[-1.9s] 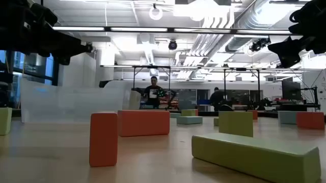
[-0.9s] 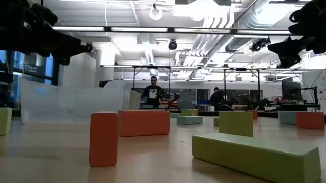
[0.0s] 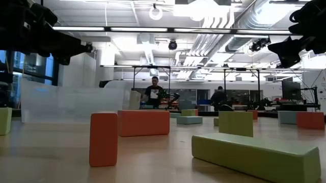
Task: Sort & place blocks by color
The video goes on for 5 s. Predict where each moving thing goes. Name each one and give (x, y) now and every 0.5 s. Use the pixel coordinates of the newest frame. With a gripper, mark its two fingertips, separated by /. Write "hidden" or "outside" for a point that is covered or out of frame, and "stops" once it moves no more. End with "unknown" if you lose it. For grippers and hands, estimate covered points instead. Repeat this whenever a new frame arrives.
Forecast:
robot's left gripper: (87, 49)/(81, 43) (87, 49)/(81, 43) (87, 49)/(81, 43) (87, 49)/(82, 42) (88, 40)/(83, 30) (88, 27)/(83, 15) (84, 15)/(83, 5) (79, 23)/(79, 13) (65, 31)/(65, 18) (28, 42)/(29, 27) (2, 72)/(3, 62)

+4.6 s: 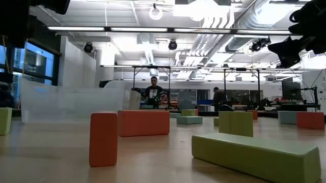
green block: (3, 121) (3, 121) (2, 121) (1, 121) (6, 108) (15, 88) (65, 61) (99, 54) (91, 78) (80, 101) (78, 105)
robot's left gripper: (19, 46)/(19, 32) outside outside outside outside outside (87, 60)/(87, 56) (107, 50)/(108, 47) (91, 83)/(90, 82) (83, 104)/(82, 104) (83, 106)/(81, 106)

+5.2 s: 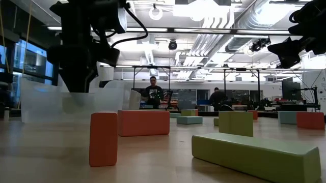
green block: (78, 105) (79, 114) stops
robot's left gripper: (84, 106)/(81, 106) (84, 104)/(82, 104) (106, 73)/(107, 69) (138, 39)/(143, 33) (146, 31)/(152, 26) (145, 35)/(149, 33) (137, 38)/(139, 38) (131, 38)/(133, 38) stops
robot's right gripper: (288, 33)/(268, 50) (288, 33)/(268, 50) (288, 33)/(268, 50) (286, 15)/(267, 37) outside/(263, 1) outside outside/(260, 10) outside/(251, 4) (228, 26)/(240, 35) (235, 63)/(250, 67) (242, 85)/(258, 86)

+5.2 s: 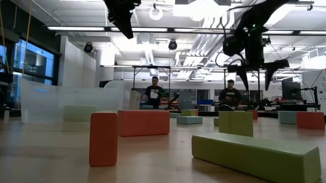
red block: (252, 115) (252, 115) (252, 115) (253, 113) (254, 110) (250, 94) (247, 59) (267, 28) hidden hidden hidden
robot's left gripper: (130, 38)/(132, 38) (130, 38)/(131, 38) (130, 38)/(131, 38) (130, 38)/(131, 38) (130, 38)/(131, 38) (130, 38)/(131, 38) (130, 38)/(132, 38) (131, 38)/(132, 38) (131, 38)/(135, 36) (134, 36)/(138, 31) (134, 35)/(138, 30)
robot's right gripper: (248, 93)/(266, 92) (245, 105)/(262, 104) (245, 113)/(262, 111) (243, 119)/(259, 117) (248, 118)/(255, 117) (244, 101)/(251, 101) (238, 57)/(247, 60) (277, 20)/(286, 27) outside outside outside

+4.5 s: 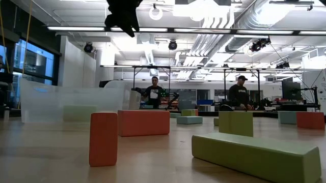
robot's left gripper: (134, 36)/(138, 31) (134, 35)/(138, 30) (134, 35)/(138, 30) (134, 35)/(138, 30) (132, 36)/(136, 31) (125, 40)/(131, 34) (114, 37)/(117, 29) (141, 41)/(147, 32) (162, 62)/(171, 56) (174, 88)/(185, 84) (181, 102)/(192, 99)
robot's right gripper: outside outside outside outside outside outside outside (266, 21)/(271, 25) outside/(246, 4) outside/(242, 6) outside/(241, 6)

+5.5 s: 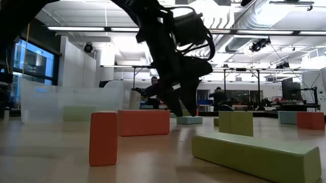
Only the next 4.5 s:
flat blue block: (190, 120) (188, 120) (176, 99) (162, 73) (147, 47) (125, 59) (111, 80) hidden hidden hidden
robot's left gripper: (182, 117)/(194, 116) (182, 123)/(190, 124) (179, 116)/(180, 116) (174, 75)/(175, 74) (146, 43)/(146, 42) (119, 57)/(120, 57) (110, 83)/(111, 83) (109, 98)/(109, 98) (106, 113)/(106, 113) (106, 113)/(107, 113)
robot's right gripper: outside/(242, 6) outside/(242, 6) outside/(242, 6) outside/(238, 4) outside/(234, 3) outside/(232, 4) (213, 3)/(228, 12) (205, 10)/(220, 18) (205, 14)/(220, 21) (206, 14)/(221, 21)

